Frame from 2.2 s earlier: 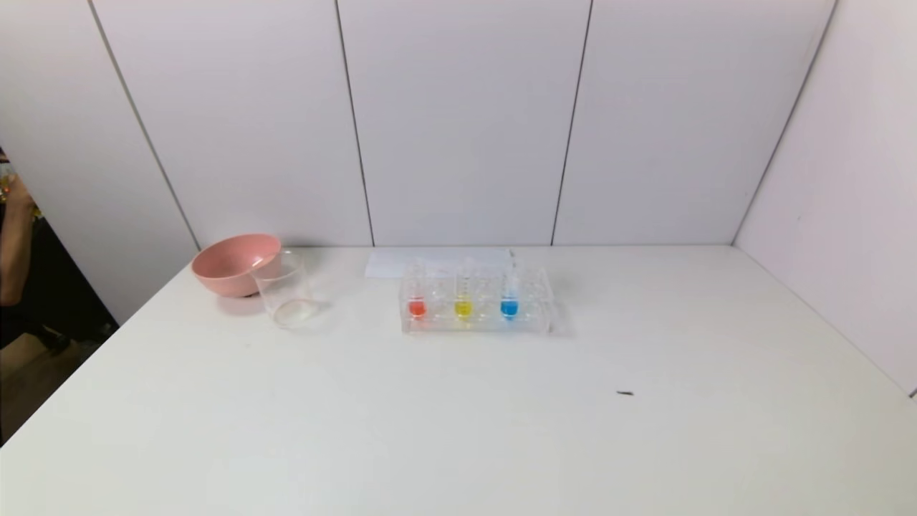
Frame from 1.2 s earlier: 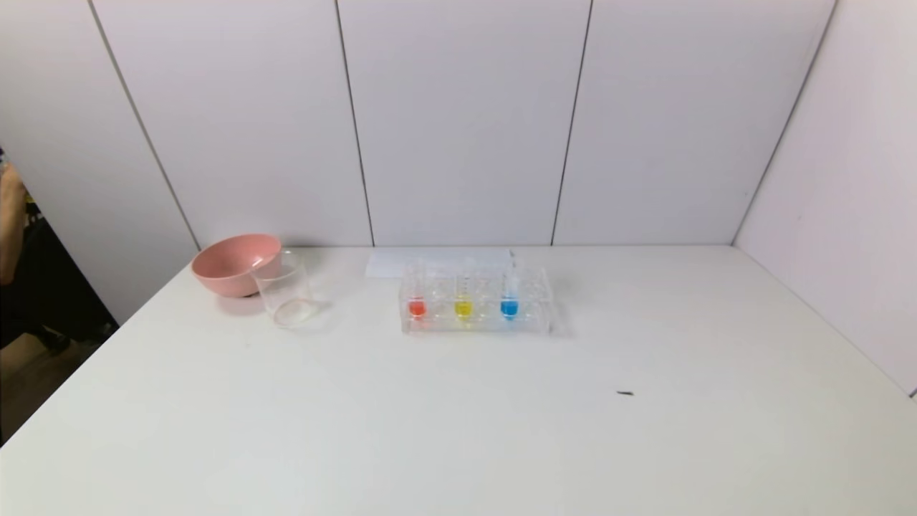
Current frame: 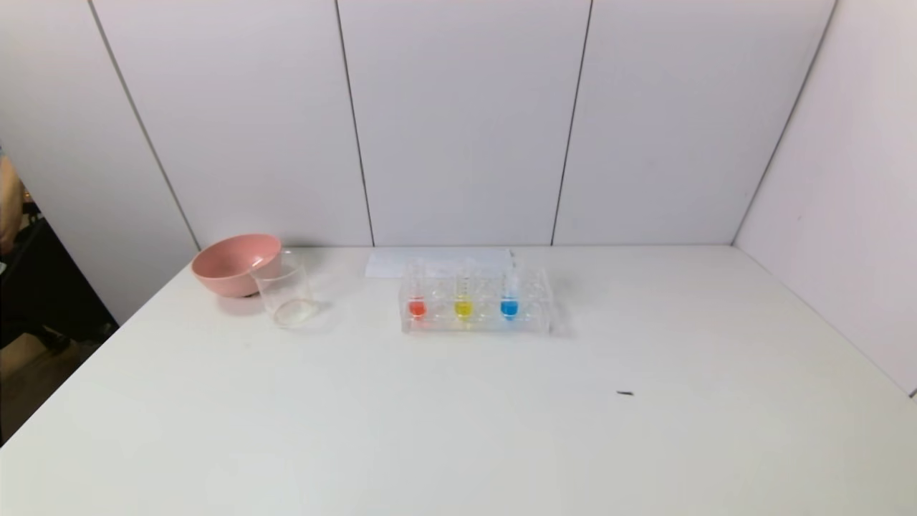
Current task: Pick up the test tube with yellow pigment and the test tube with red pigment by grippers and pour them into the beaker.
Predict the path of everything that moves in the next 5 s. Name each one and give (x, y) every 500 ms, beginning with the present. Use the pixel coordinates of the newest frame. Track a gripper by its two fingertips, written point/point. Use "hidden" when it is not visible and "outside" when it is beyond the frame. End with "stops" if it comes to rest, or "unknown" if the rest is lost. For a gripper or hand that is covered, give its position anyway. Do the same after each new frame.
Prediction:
robot's left gripper: outside outside outside outside outside outside outside/(90, 243) (126, 216)/(209, 226) (218, 223)/(289, 234) (278, 241)/(343, 250) (317, 256)/(378, 267)

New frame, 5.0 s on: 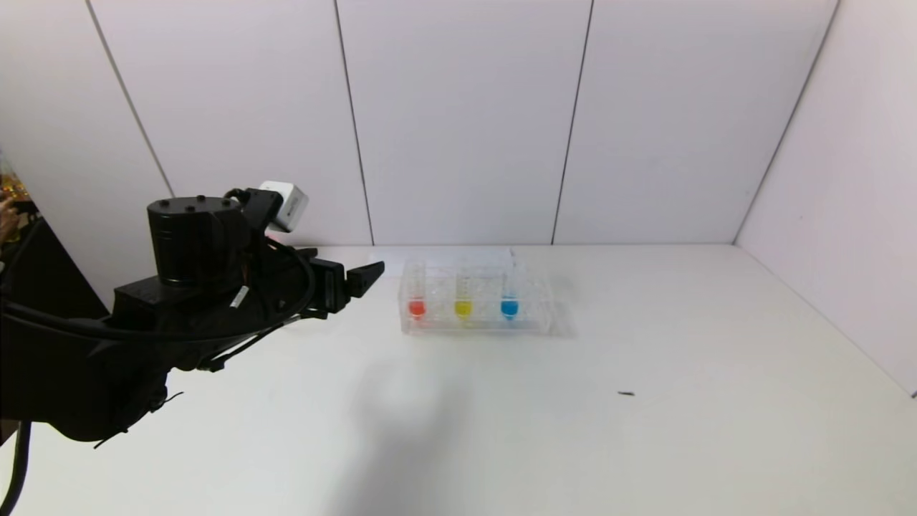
test tube with red liquid: (415, 291) (415, 291) (415, 291) (415, 291) (415, 291) (415, 291) (415, 290) (415, 290) (415, 290) (415, 282) (409, 264)
robot's left gripper: (317, 256)/(378, 267) (343, 265)/(402, 277) (366, 267)/(423, 279) (373, 276)/(429, 288) (378, 275)/(433, 286) (386, 271)/(441, 282) (387, 273)/(441, 284) (406, 278)/(424, 282) (409, 279)/(421, 281) (408, 272)/(420, 274) (403, 253)/(416, 255)

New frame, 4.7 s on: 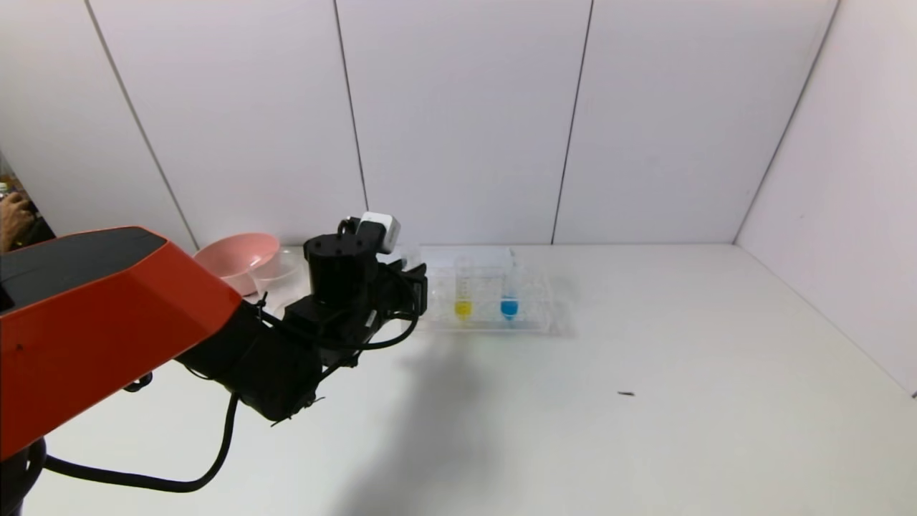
test tube with red liquid: (414, 278) (407, 257) (400, 236) (374, 219) (337, 209) (307, 206) (277, 204) (249, 207) (220, 210) (200, 215) (193, 222)
robot's left gripper: (407, 266)/(419, 268) (401, 244)/(415, 246) (392, 224)/(406, 226) (368, 207)/(383, 209) (328, 194)/(343, 196) (295, 194)/(311, 196) (263, 191)/(279, 192) (240, 191)/(255, 192) (209, 197)/(224, 197) (189, 203)/(204, 203) (185, 211)/(199, 211)

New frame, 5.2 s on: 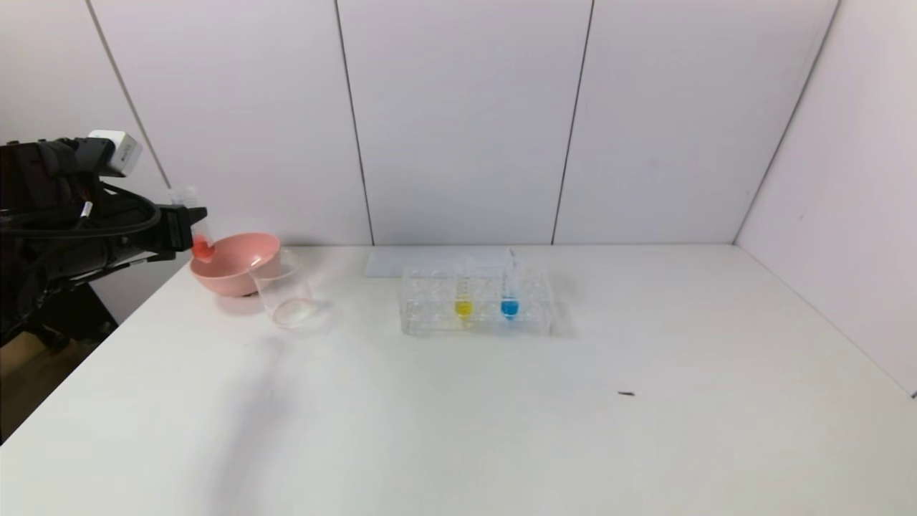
test tube with red liquid: (193, 225) (204, 234) (205, 244) (203, 251) (202, 258) (201, 265) (208, 266) (216, 267) (213, 267) stops
robot's left gripper: (185, 212)/(199, 213) (194, 221)/(208, 222) (197, 229)/(211, 231) (196, 235)/(210, 238) (198, 242)/(211, 247) (201, 251)/(213, 257) (212, 252)/(223, 259) (219, 253)/(229, 262) (219, 255)/(227, 265) (214, 254)/(221, 264) (212, 256)/(219, 267)

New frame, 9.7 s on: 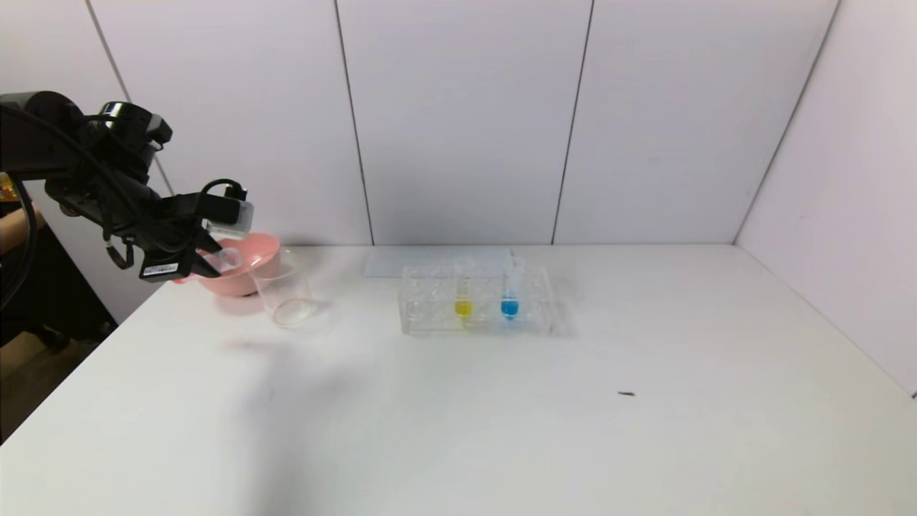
test tube with red liquid: (208, 265) (209, 265) (214, 264) (220, 262) (225, 261) (233, 261) (241, 261) stops
robot's left gripper: (218, 258)/(216, 271) (218, 259)/(215, 272) (225, 256)/(222, 269) (228, 256)/(224, 269) (229, 255)/(225, 268) (233, 256)/(229, 268) stops

